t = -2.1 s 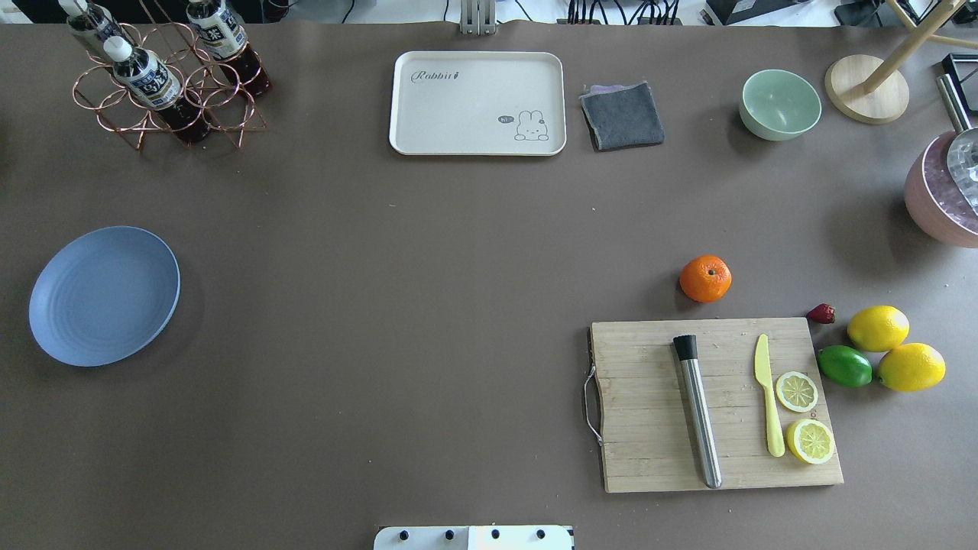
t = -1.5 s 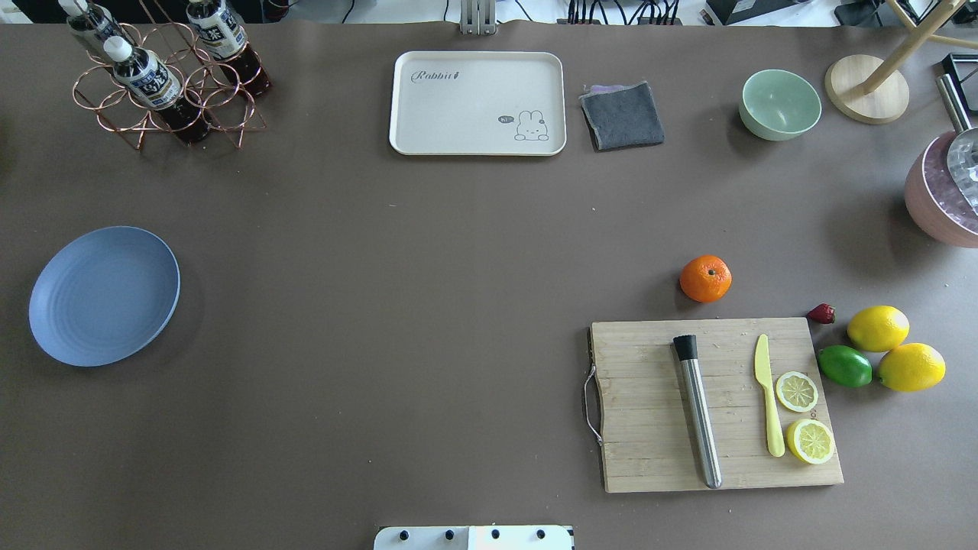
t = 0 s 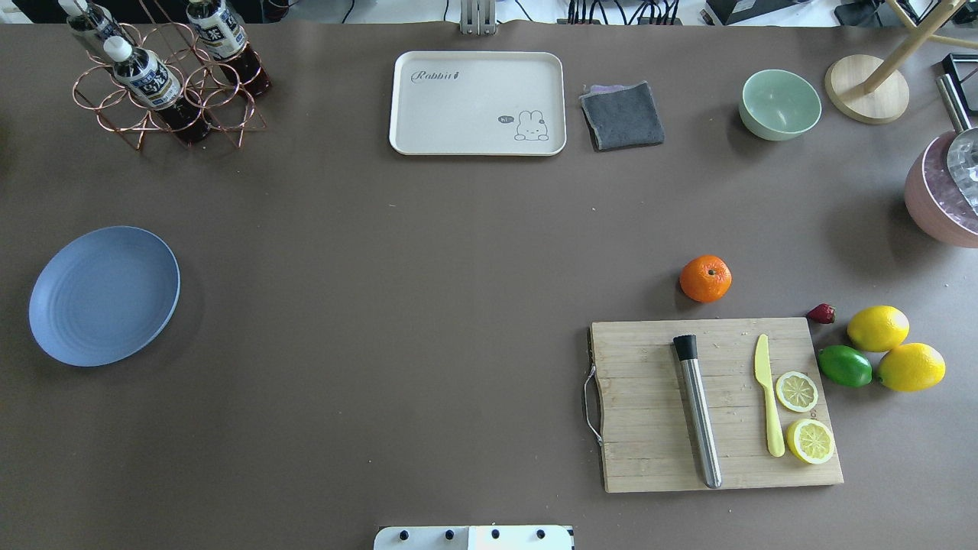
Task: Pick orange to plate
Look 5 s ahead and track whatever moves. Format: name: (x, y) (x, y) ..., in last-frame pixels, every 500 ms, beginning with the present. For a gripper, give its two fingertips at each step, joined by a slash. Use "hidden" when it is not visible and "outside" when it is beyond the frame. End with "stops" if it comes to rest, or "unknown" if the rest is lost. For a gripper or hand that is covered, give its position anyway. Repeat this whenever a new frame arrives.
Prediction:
blue plate: (104, 296) (104, 296) (104, 296) (104, 296) (104, 296) (105, 296) (105, 296) (129, 289) (244, 257) (349, 254) (404, 287)
robot's left gripper: outside outside outside outside outside/(36, 270) (19, 286)/(59, 287) (34, 296)/(67, 297) (63, 292)/(69, 292) (174, 253)/(177, 252) (319, 283)/(322, 282) (396, 341)/(398, 339)
robot's right gripper: outside outside outside outside outside outside outside outside (937, 247)/outside (816, 226)/(865, 224) (741, 233)/(793, 231)

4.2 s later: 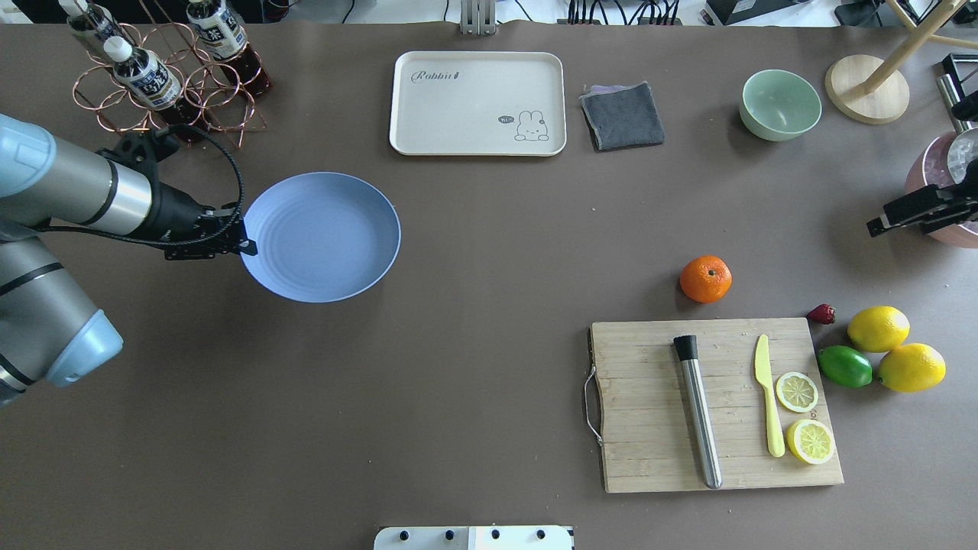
blue plate: (321, 237) (377, 270) (432, 304) (488, 337) stops
orange: (704, 280) (704, 280) (704, 280) (704, 280) (704, 280) (692, 275) (603, 278) (517, 295) (506, 308) (495, 320) (489, 327)
robot's left gripper: (254, 252)/(257, 251) (364, 316)/(367, 315) (412, 353)/(415, 351) (415, 358)/(434, 348) (399, 364)/(445, 339) (397, 357)/(443, 332) (337, 303)/(387, 276) (236, 275)/(289, 256) (221, 275)/(275, 257) (222, 274)/(276, 256) (197, 255)/(251, 238)
robot's right gripper: (871, 230)/(919, 226) (771, 226)/(822, 225) (716, 243)/(767, 240) (685, 274)/(736, 267) (686, 280)/(736, 269) (676, 275)/(716, 267) (580, 253)/(625, 250) (474, 296)/(520, 297) (465, 312)/(509, 312) (465, 322)/(521, 321) (517, 286)/(577, 285)

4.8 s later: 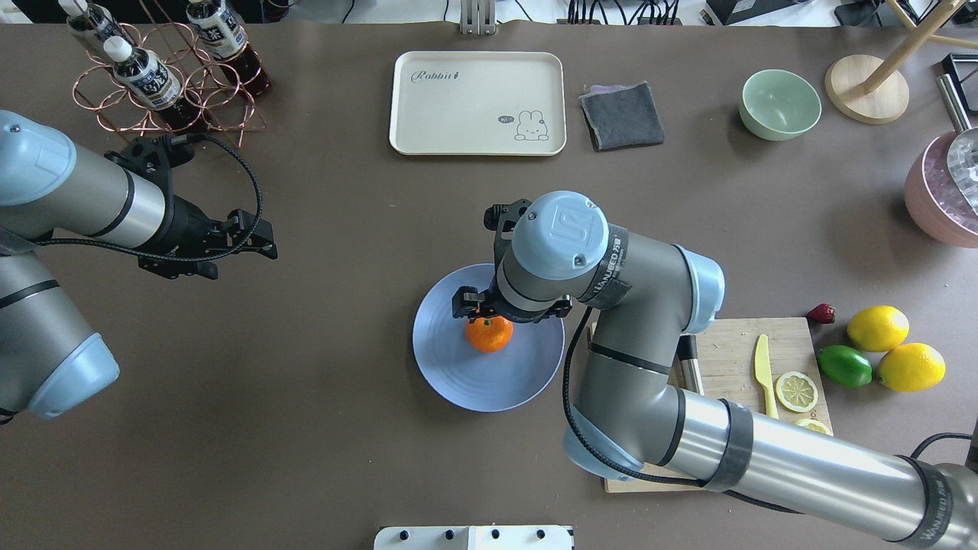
robot's left gripper: (218, 270)/(272, 252) (122, 231)/(179, 221) outside outside outside outside outside stops
robot's right gripper: (475, 314)/(534, 313) (629, 236)/(688, 231) (848, 223)/(901, 204) outside outside outside outside outside outside outside outside

